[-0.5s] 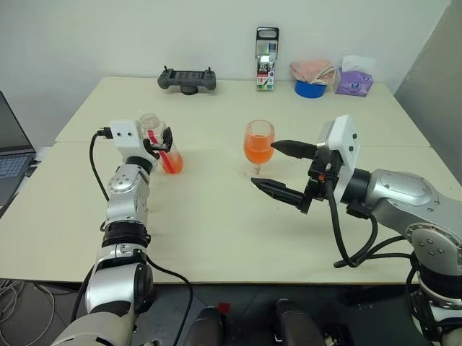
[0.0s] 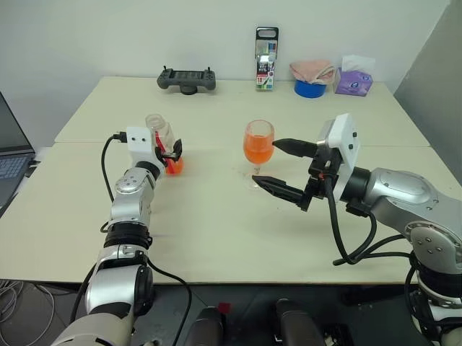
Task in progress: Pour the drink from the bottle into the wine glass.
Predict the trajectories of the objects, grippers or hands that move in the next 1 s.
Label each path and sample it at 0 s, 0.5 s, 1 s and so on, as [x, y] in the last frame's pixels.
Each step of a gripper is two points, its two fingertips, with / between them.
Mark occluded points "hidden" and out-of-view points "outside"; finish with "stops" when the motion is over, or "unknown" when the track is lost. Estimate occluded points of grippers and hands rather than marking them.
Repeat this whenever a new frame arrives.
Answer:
left gripper: [180, 139]/[144, 138] [180, 150]/[144, 148] [169, 144]/[141, 125]
right gripper: [272, 143]/[252, 177] [272, 141]/[252, 175] [318, 133]/[296, 161]

